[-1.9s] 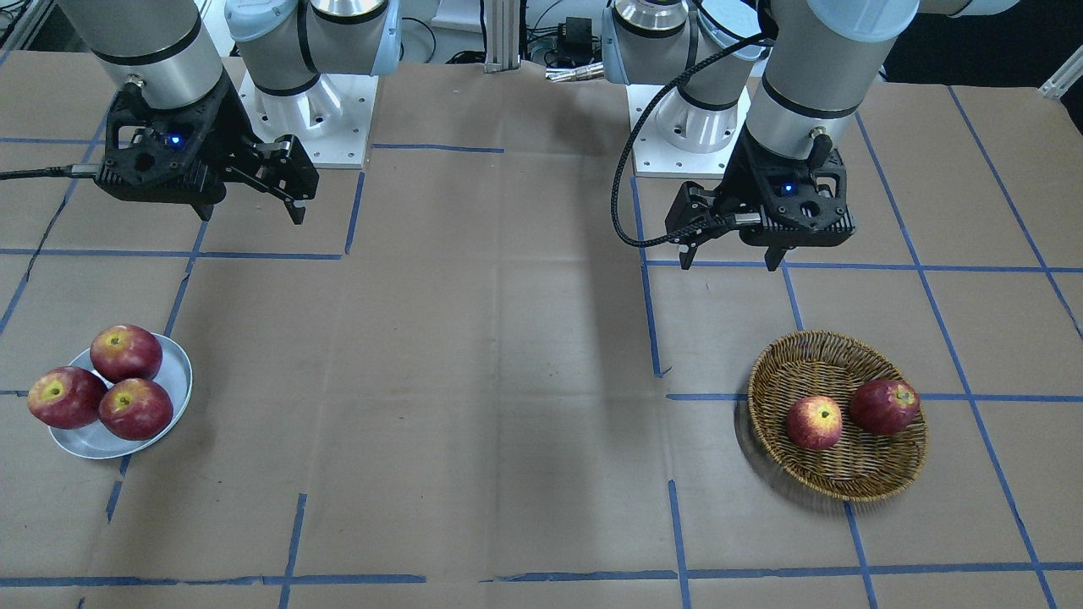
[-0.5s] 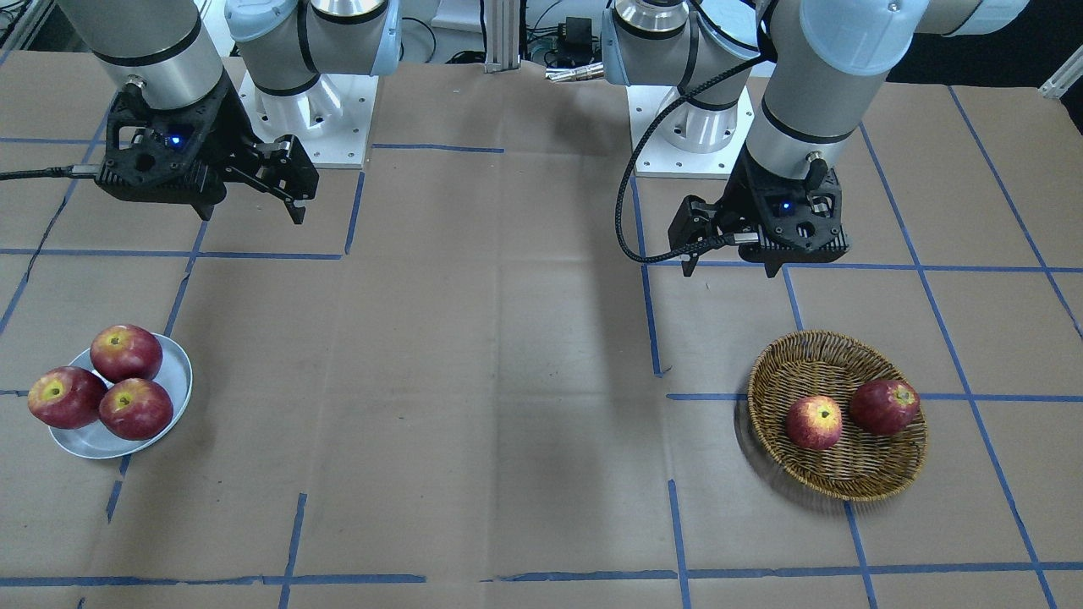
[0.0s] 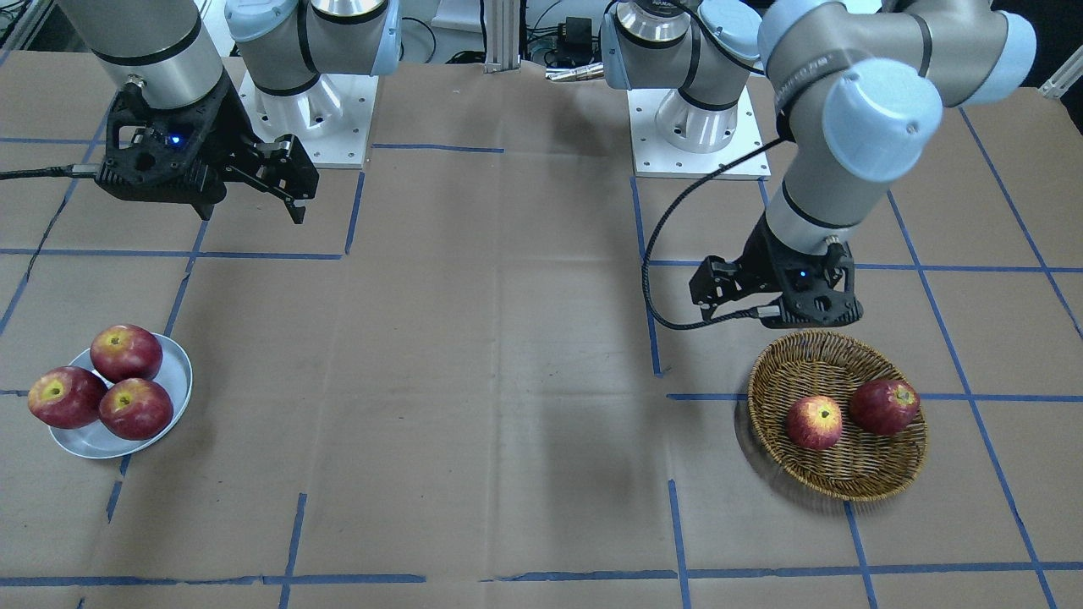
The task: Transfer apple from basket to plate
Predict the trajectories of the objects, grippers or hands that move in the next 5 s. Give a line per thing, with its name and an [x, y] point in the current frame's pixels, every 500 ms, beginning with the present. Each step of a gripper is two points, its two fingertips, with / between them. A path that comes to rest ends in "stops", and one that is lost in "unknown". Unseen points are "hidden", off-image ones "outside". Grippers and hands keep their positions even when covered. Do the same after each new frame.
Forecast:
red-yellow apple: [814, 421] [814, 421] [814, 422] [818, 425] [789, 413] [748, 395] [706, 378] [600, 367] [500, 358] [493, 373] [489, 382]
robot's left gripper: [776, 311]/[707, 312] [839, 372]/[778, 371] [849, 415]/[789, 411] [837, 424]/[784, 420] [831, 423]/[794, 421] [855, 421]/[819, 420] [726, 378]/[688, 370] [572, 349]/[540, 339] [517, 363]/[485, 354] [506, 384]/[473, 375] [517, 388]/[465, 373]

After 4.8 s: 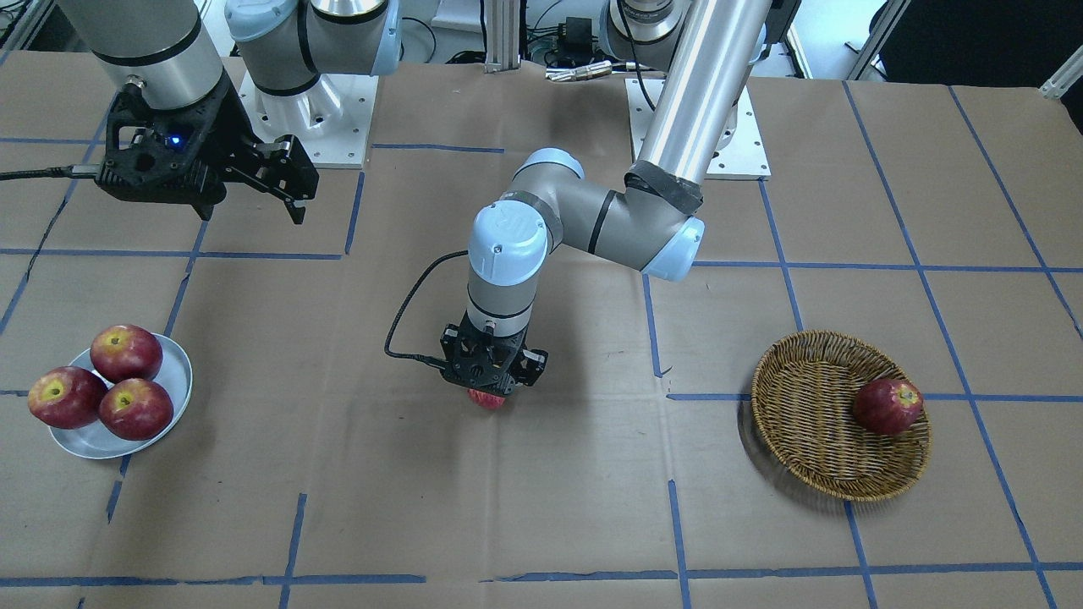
red-yellow apple: [489, 382] [489, 382] [489, 382] [489, 382] [489, 382] [489, 382] [489, 382] [489, 382] [488, 382] [469, 376] [451, 370]
robot's left gripper: [507, 386]/[473, 376] [530, 383]/[468, 365] [642, 336]/[565, 319] [749, 243]/[667, 234] [758, 207]/[676, 198] [760, 198]/[677, 189] stops
robot's right gripper: [297, 218]/[214, 214] [297, 218]/[214, 214] [297, 217]/[214, 213] [314, 229]/[230, 225] [419, 275]/[340, 269] [509, 351]/[438, 345] [517, 386]/[455, 382] [514, 389]/[455, 385] [514, 386]/[459, 383] [502, 386]/[467, 385] [480, 372]/[442, 370]

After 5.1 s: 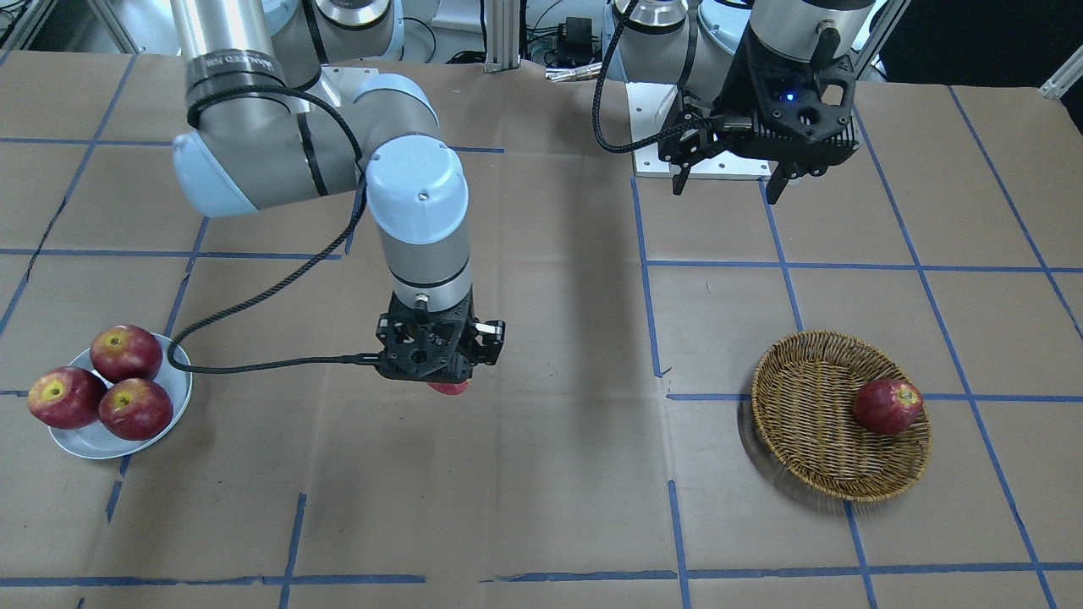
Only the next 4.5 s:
red-yellow apple: [448, 369] [307, 368] [165, 368] [63, 368] [71, 372] [78, 375] [82, 373] stops
robot's right gripper: [467, 370]/[429, 367] [292, 370]/[247, 368] [123, 367]/[77, 366] [94, 375]/[51, 376] [104, 381]/[63, 383] [107, 380]/[66, 381] [119, 368]/[57, 371] [112, 334]/[35, 338] [163, 267]/[78, 267] [279, 224]/[194, 225]

